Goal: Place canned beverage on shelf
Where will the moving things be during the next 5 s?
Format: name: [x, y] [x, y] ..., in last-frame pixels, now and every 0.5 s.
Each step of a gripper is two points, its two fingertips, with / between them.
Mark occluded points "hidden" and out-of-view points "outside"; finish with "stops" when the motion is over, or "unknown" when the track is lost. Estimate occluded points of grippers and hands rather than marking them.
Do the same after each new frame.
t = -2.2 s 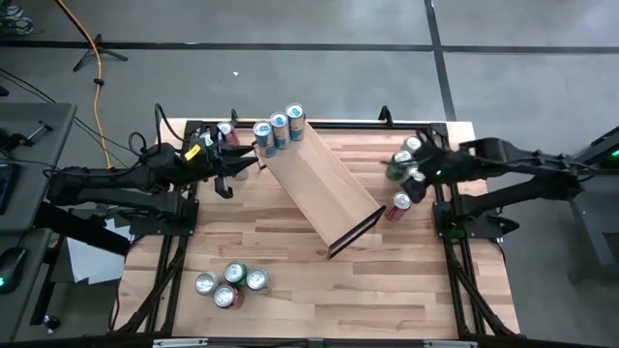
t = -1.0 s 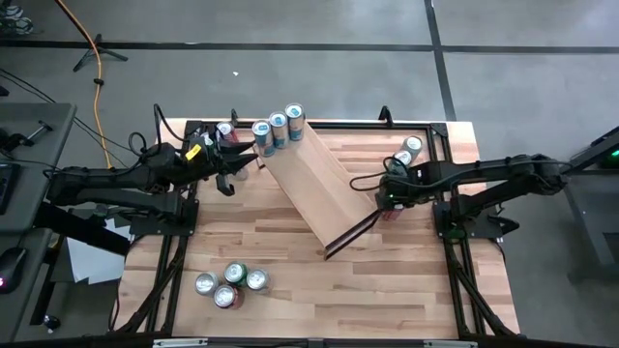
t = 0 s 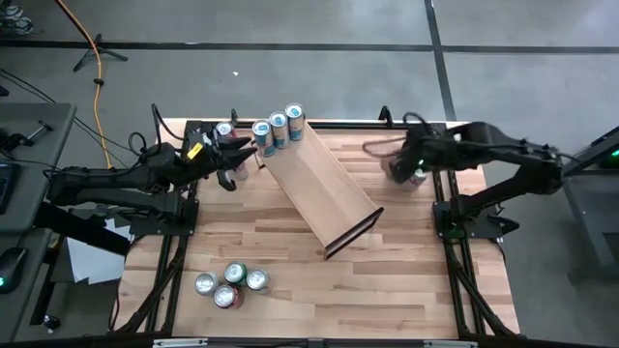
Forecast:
red soda can: [393, 166] [353, 180] [334, 189] [332, 192] [333, 193] [333, 193] [330, 194] [326, 195] [324, 195] [315, 185] [306, 172]
robot's left gripper: [252, 139]/[254, 143] [262, 142]/[266, 152] [277, 146]/[282, 160] [276, 146]/[281, 159] [266, 139]/[271, 154] [259, 140]/[260, 145] [271, 162]/[271, 162] [271, 162]/[271, 162] [262, 156]/[262, 156] [243, 144]/[243, 144] [242, 144]/[242, 144]
robot's right gripper: [394, 163]/[410, 155] [344, 182]/[354, 168] [334, 196]/[341, 180] [330, 198]/[338, 178] [336, 180]/[343, 157] [374, 191]/[376, 186] [349, 191]/[349, 191] [339, 199]/[339, 199] [336, 213]/[336, 213] [321, 203]/[321, 203] [306, 187]/[306, 187]

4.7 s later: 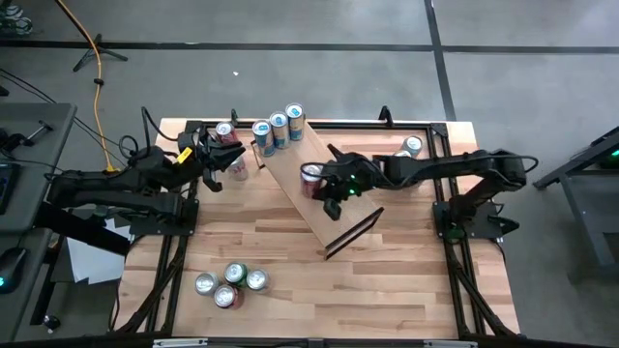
red soda can: [311, 181] [306, 172] [300, 170] [292, 167] [289, 165] [285, 160] [282, 156] stops
robot's left gripper: [242, 144]/[242, 144] [242, 144]/[242, 144] [242, 144]/[242, 144] [242, 144]/[242, 144] [242, 144]/[242, 144] [242, 144]/[242, 144] [242, 143]/[242, 143] [252, 151]/[252, 151] [276, 174]/[276, 174] [278, 165]/[278, 165] [269, 164]/[269, 164]
robot's right gripper: [312, 196]/[312, 196] [319, 189]/[319, 189] [314, 171]/[314, 171] [305, 163]/[305, 163] [298, 180]/[298, 180] [289, 166]/[289, 166] [293, 168]/[293, 168] [299, 152]/[299, 152] stops

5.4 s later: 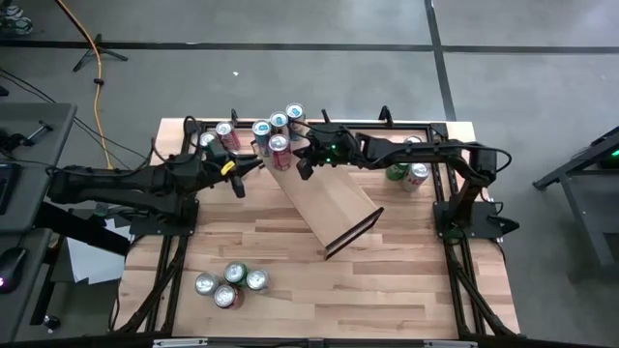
red soda can: [228, 137] [228, 137] [228, 137] [228, 137] [228, 137] [228, 137] [228, 137] [229, 133] [230, 129] [234, 123] [250, 103]
robot's left gripper: [258, 157]/[258, 157] [257, 158]/[257, 158] [244, 150]/[244, 150] [210, 100]/[219, 106] [213, 116]/[227, 120] [215, 122]/[229, 122] [217, 129]/[231, 130] [217, 131]/[231, 131] [221, 130]/[228, 130] [215, 113]/[222, 113] [208, 85]/[214, 85]
robot's right gripper: [294, 153]/[294, 153] [295, 154]/[295, 154] [333, 144]/[333, 144] [345, 137]/[345, 137] [352, 146]/[352, 146] stops

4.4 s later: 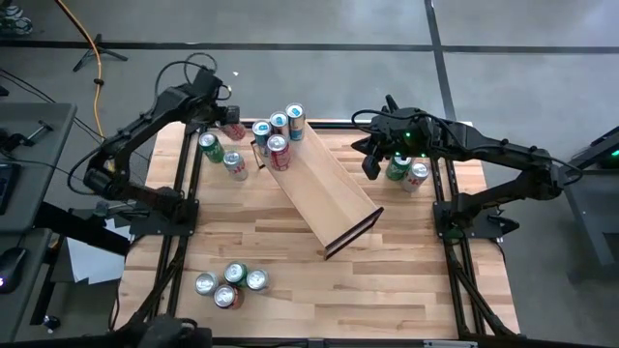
red soda can: [231, 127] [247, 107] [263, 88] [285, 130] [309, 187] [309, 189] [312, 186] stops
robot's left gripper: [217, 119]/[224, 119] [210, 94]/[216, 93] [230, 69]/[235, 73] [290, 133]/[292, 143] [304, 169]/[305, 178] [308, 173]/[309, 182] [312, 166]/[312, 180] [311, 159]/[312, 175] [297, 147]/[298, 151] [283, 165]/[283, 165] [278, 158]/[278, 158]
robot's right gripper: [352, 145]/[352, 145] [352, 144]/[352, 144] [350, 142]/[350, 142] [361, 136]/[362, 136] [364, 138]/[364, 138] [364, 138]/[364, 138] [364, 138]/[364, 138] [364, 138]/[364, 138] [365, 139]/[365, 139] [370, 145]/[370, 145] [371, 169]/[371, 169]

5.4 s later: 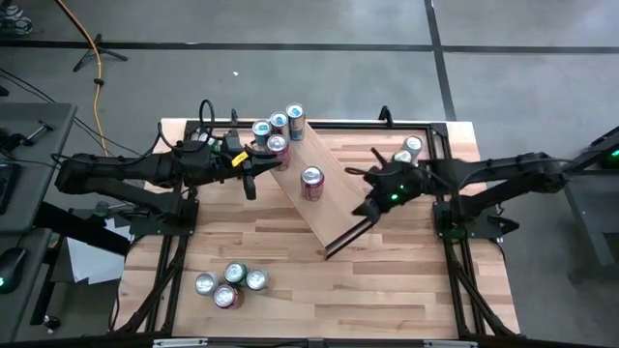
red soda can: [312, 184] [312, 184] [312, 183] [310, 178] [306, 159] [301, 150] stops
robot's right gripper: [351, 212]/[351, 212] [316, 215]/[316, 215] [309, 209]/[309, 209] [312, 190]/[312, 190] [312, 164]/[312, 164] [309, 155]/[309, 155] [302, 157]/[302, 157] [327, 148]/[327, 148] [354, 134]/[354, 134] stops

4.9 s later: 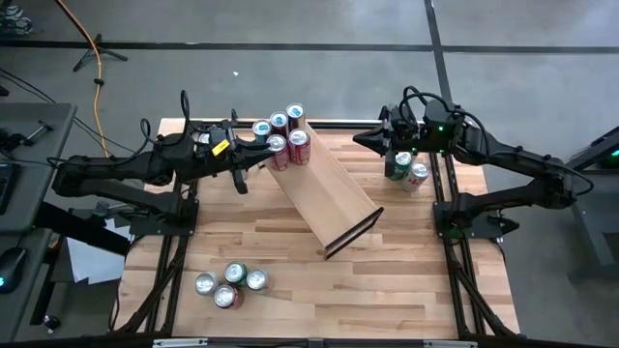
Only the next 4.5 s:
robot's left gripper: [271, 146]/[271, 146] [267, 145]/[268, 152] [260, 155]/[259, 177] [254, 216]/[247, 236] [242, 286]/[238, 306] [224, 282]/[221, 303] [223, 283]/[221, 304] [225, 281]/[223, 302] stops
robot's right gripper: [354, 138]/[354, 138] [354, 138]/[354, 138] [354, 141]/[354, 141] [356, 140]/[356, 140] [360, 150]/[360, 150] stops

